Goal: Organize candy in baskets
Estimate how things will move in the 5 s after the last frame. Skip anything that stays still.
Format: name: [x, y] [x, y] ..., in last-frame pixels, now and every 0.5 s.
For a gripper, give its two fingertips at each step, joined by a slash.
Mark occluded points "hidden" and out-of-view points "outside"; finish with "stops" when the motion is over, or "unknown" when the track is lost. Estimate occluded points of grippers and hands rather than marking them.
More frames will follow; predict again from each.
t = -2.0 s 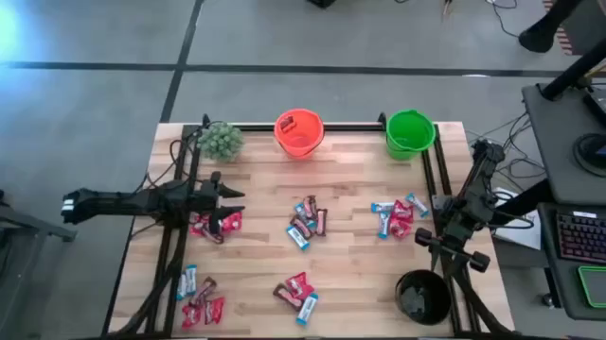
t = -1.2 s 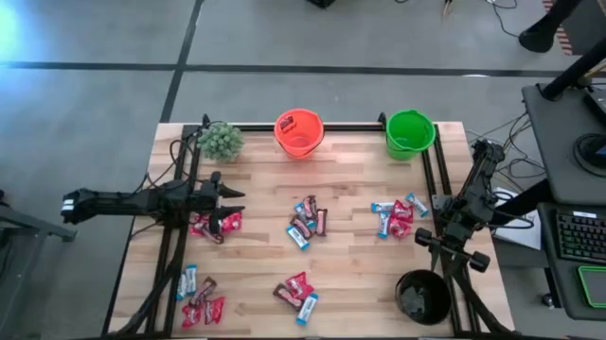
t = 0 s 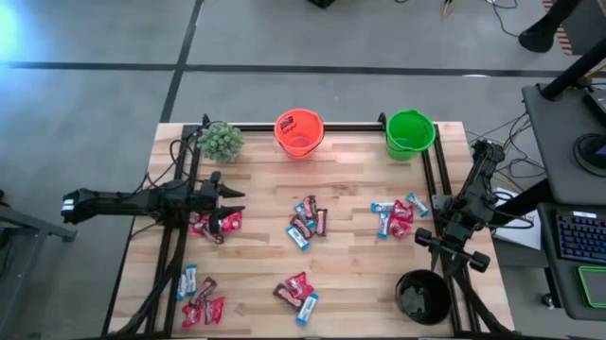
robot's left gripper: [246, 196]/[246, 207] [246, 196]/[246, 207] [246, 197]/[246, 207] [246, 196]/[246, 207] [246, 196]/[246, 207] [246, 196]/[246, 207] [245, 191]/[246, 201] [244, 185]/[245, 195] stops
robot's right gripper: [439, 282]/[429, 277] [434, 282]/[425, 276] [403, 247]/[400, 238] [398, 227]/[397, 218] [399, 227]/[397, 218] [399, 226]/[397, 219] [399, 227]/[397, 219] [398, 226]/[397, 218] [398, 223]/[397, 222] [397, 222]/[397, 222] [396, 214]/[396, 214]

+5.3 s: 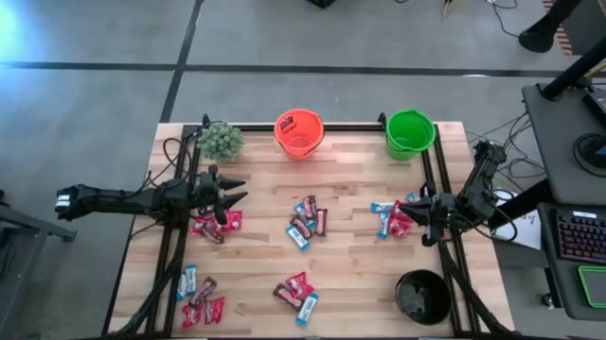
robot's left gripper: [247, 184]/[249, 193] [247, 183]/[249, 192] [248, 184]/[250, 193] [251, 188]/[254, 197] [257, 182]/[260, 192] [262, 182]/[266, 195] [273, 197]/[272, 210] [280, 205]/[277, 218] [293, 213]/[288, 225] [299, 217]/[293, 229] [302, 218]/[296, 229]
robot's right gripper: [396, 210]/[396, 210] [396, 216]/[396, 215] [396, 217]/[396, 207] [396, 208]/[397, 199] [398, 197]/[401, 189] [400, 195]/[403, 186] stops

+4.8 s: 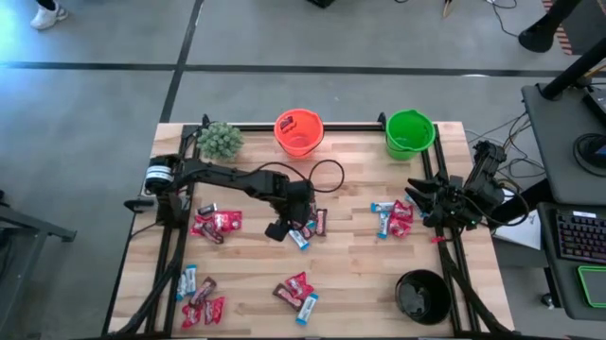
brown candy bar: [301, 227] [301, 227] [301, 227] [301, 227] [301, 227] [302, 227] [303, 227] [308, 226] [314, 226] [325, 223] [335, 211]
robot's left gripper: [301, 218]/[294, 230] [302, 220]/[295, 231] [303, 221]/[297, 231] [302, 222]/[298, 230] [303, 216]/[298, 227] [301, 221]/[295, 232] [300, 222]/[297, 229] [298, 225]/[298, 226] [302, 223]/[302, 223] [318, 217]/[318, 218] [329, 207]/[329, 207]

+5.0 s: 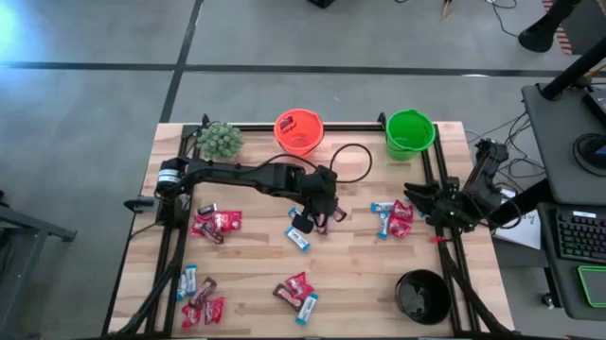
brown candy bar: [335, 211] [339, 209] [337, 209] [335, 209] [333, 209] [333, 209] [333, 209] [333, 208] [337, 207] [355, 205] [375, 201]
robot's left gripper: [329, 207]/[329, 207] [332, 205]/[332, 205] [327, 208]/[326, 208] [327, 206]/[327, 206] [331, 205]/[331, 205] [332, 207]/[332, 207] [332, 206]/[332, 207] [332, 205]/[331, 208] [328, 199]/[324, 207] [317, 196]/[312, 205] [310, 188]/[306, 197]
robot's right gripper: [400, 196]/[401, 188] [383, 208]/[386, 199] [350, 222]/[356, 211] [341, 219]/[347, 210] [336, 217]/[343, 208] [333, 213]/[339, 206] [335, 211]/[337, 209] [335, 211]/[336, 210] [338, 213]/[339, 211] [360, 210]/[361, 208] [380, 209]/[381, 207]

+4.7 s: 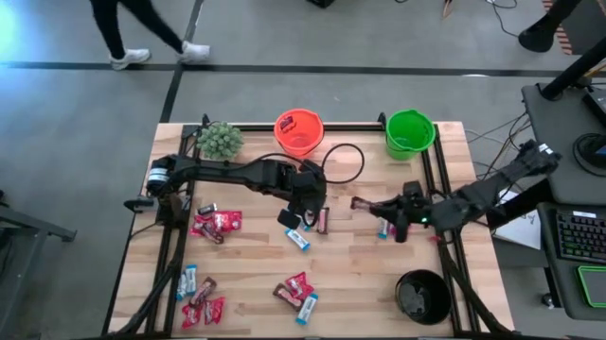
brown candy bar: [365, 205] [382, 198] [400, 192] [411, 195] [410, 223] [416, 247] [422, 266] [430, 282] [433, 292] [424, 299] [418, 302]
robot's left gripper: [315, 195]/[310, 204] [309, 182]/[305, 191] [313, 165]/[311, 176] [307, 147]/[308, 159] [301, 150]/[302, 161] [299, 151]/[300, 162] [289, 156]/[288, 167] [285, 154]/[284, 165] stops
robot's right gripper: [371, 208]/[371, 207] [385, 209]/[385, 207] [403, 196]/[403, 195] [408, 200]/[409, 199] [410, 228]/[411, 226] [421, 247]/[421, 246] [425, 267]/[426, 266] [433, 282]/[435, 281] [439, 293]/[440, 292] [437, 294]/[442, 290] [431, 291]/[437, 285]

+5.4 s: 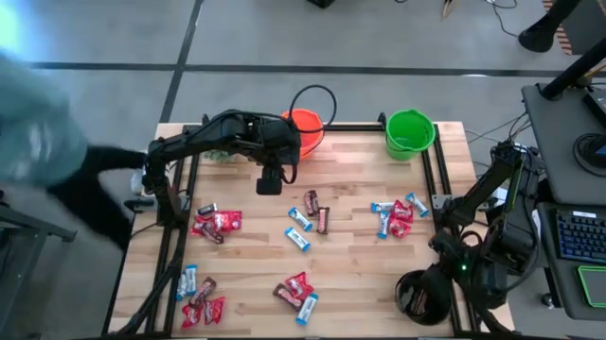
robot's left gripper: [284, 159]/[283, 170] [288, 174]/[287, 185] [290, 175]/[290, 186] [279, 178]/[279, 189] [258, 177]/[259, 187] [250, 182]/[250, 192] [256, 184]/[256, 194] stops
robot's right gripper: [421, 278]/[426, 273] [401, 248]/[406, 242] [388, 220]/[393, 215] [383, 208]/[390, 202] [383, 198]/[391, 192] [385, 199]/[393, 194] [395, 210]/[403, 205] [395, 221]/[403, 215] [397, 226]/[404, 220] [397, 228]/[404, 222] [402, 230]/[406, 222]

